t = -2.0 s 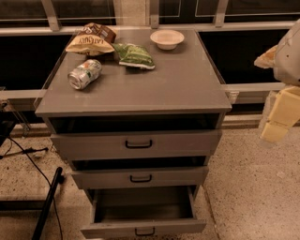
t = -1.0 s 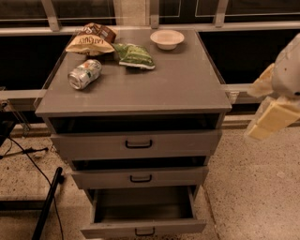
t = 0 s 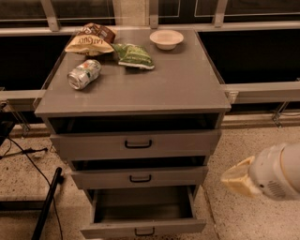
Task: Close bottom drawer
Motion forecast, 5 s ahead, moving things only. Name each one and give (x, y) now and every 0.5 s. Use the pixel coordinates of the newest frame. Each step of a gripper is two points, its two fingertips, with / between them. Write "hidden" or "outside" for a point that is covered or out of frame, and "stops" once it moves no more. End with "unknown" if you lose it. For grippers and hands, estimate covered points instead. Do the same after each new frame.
robot gripper with yellow fingers: (222, 177)/(222, 180) (217, 187)/(217, 190) (213, 197)/(212, 201) (207, 207)/(206, 210) (199, 215)/(198, 218) (198, 218)/(197, 221) (195, 217)/(194, 220) (194, 220)/(192, 223) (191, 224)/(188, 227) (186, 229)/(184, 232) (182, 234)/(179, 237)

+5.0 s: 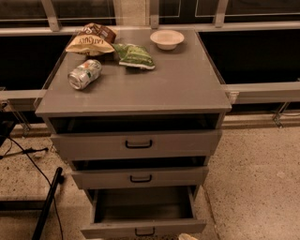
grey drawer with black handle: (143, 213) (143, 213) (143, 213) (143, 213) (143, 213) (143, 213) (143, 213) (143, 213) (143, 211) (143, 207) (143, 203)
robot gripper with yellow fingers: (182, 234)/(179, 237) (183, 233)/(180, 236) (184, 233)/(180, 235) (181, 231)/(178, 235) (180, 232)/(177, 236) (179, 232)/(176, 236) (176, 230)/(173, 233) (174, 227)/(171, 231) (172, 223)/(169, 227) (169, 218)/(167, 221) (167, 213)/(165, 216)

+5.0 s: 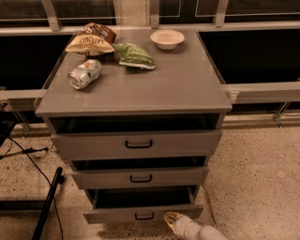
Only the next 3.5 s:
grey drawer with black handle: (143, 203) (143, 199) (143, 196) stops
robot gripper with yellow fingers: (167, 213)/(165, 216) (165, 206)/(163, 209) (161, 201)/(159, 204) (159, 199)/(157, 202) (162, 202)/(160, 205) (167, 210)/(165, 214) (170, 216)/(169, 220) (170, 216)/(169, 219)

